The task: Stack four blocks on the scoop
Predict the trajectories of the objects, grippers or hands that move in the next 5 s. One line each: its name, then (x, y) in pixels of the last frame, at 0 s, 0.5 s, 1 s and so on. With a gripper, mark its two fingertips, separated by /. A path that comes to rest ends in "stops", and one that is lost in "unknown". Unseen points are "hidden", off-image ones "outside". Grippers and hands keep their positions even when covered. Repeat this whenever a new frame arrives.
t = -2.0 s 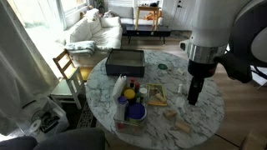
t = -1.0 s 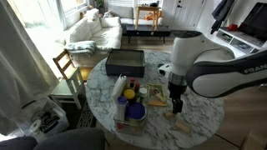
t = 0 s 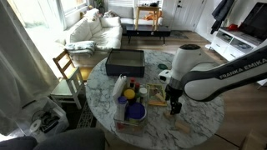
wooden block: (170, 114) (170, 114) (170, 114) (170, 114) (170, 113) (172, 108) (178, 99) (183, 96) (184, 96) (184, 96) (183, 99)
gripper: (167, 101)/(172, 113) (166, 102)/(172, 115) (167, 104)/(174, 117) (167, 105)/(173, 116) (168, 110)/(171, 115) (170, 106)/(172, 111) (177, 96)/(179, 100) (184, 93)/(185, 97) (184, 94)/(185, 98) (184, 94)/(184, 98) (183, 97)/(183, 101)

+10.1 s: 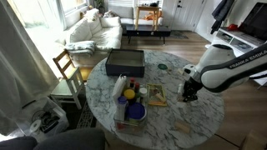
gripper: (183, 97)/(185, 101) (184, 98)/(185, 102) (183, 97)/(186, 103) (185, 93)/(189, 104) (187, 93)/(194, 105) (188, 93)/(194, 105) (188, 102)/(193, 115) (187, 112)/(191, 126) (182, 117)/(186, 132) (181, 117)/(186, 132) (183, 119)/(187, 133)

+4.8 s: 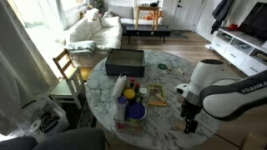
wooden block: (183, 127) (183, 127) (183, 127) (182, 127) (181, 126) (181, 126) (186, 123) (189, 114) (189, 112) (188, 107) (187, 103)
gripper: (182, 117)/(186, 132) (183, 120)/(187, 135) (182, 120)/(185, 134) (182, 120)/(184, 133) (182, 122)/(182, 130) (180, 122)/(181, 130) (185, 118)/(187, 126) (189, 109)/(190, 116) (189, 108)/(189, 114) (188, 101)/(184, 105) (189, 99)/(182, 99)

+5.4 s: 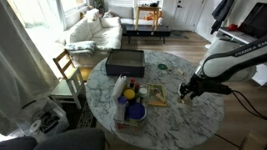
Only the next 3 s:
gripper: (190, 99)/(182, 98) (191, 100)/(183, 99) (191, 99)/(183, 99) (190, 98)/(182, 97) (189, 98)/(181, 98) (192, 95)/(179, 95) (195, 88)/(181, 87)

